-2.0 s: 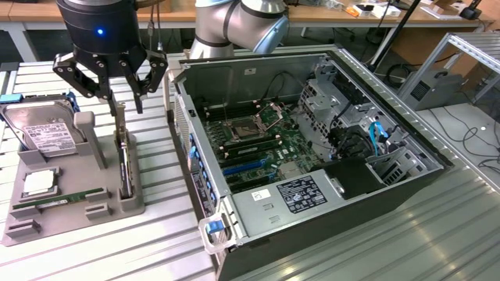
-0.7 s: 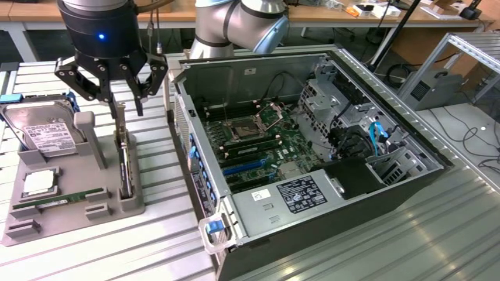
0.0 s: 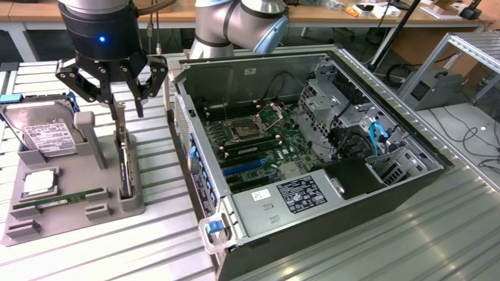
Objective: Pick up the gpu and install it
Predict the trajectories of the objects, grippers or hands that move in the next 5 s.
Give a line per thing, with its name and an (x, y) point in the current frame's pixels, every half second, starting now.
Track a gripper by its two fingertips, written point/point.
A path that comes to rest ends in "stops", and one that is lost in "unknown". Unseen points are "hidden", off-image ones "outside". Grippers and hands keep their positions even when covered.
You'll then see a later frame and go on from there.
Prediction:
gripper: (139, 112)/(117, 114) (139, 114)/(117, 116) (139, 115)/(118, 118) (140, 117)/(118, 119) (140, 118)/(118, 120) (140, 119)/(119, 121) (140, 120)/(119, 122) (140, 121)/(119, 123) stops

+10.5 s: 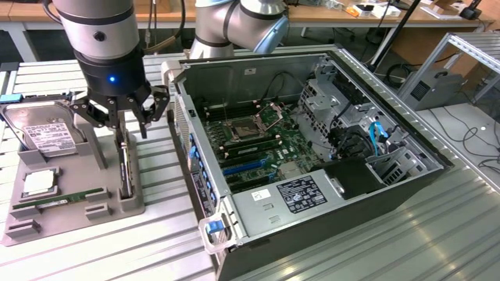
gripper: (143, 134)/(123, 136) (143, 135)/(123, 137) (143, 136)/(123, 138) (143, 137)/(123, 139) (142, 138)/(122, 141) (138, 141)/(118, 144) (136, 145)/(116, 148) (134, 149)/(115, 151) (133, 151)/(114, 154) (134, 153)/(114, 156) (134, 155)/(115, 158)

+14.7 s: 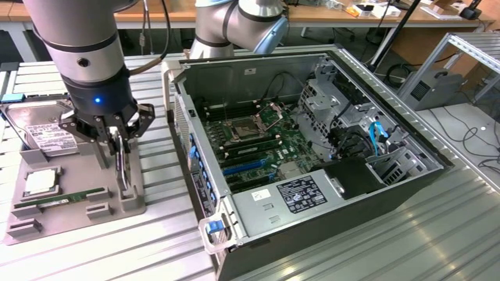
gripper: (128, 149)/(117, 150) (127, 148)/(117, 149) (127, 146)/(116, 148) (127, 145)/(116, 146) (126, 144)/(116, 145) (126, 142)/(115, 144) (126, 142)/(115, 143) (126, 140)/(114, 142) stops

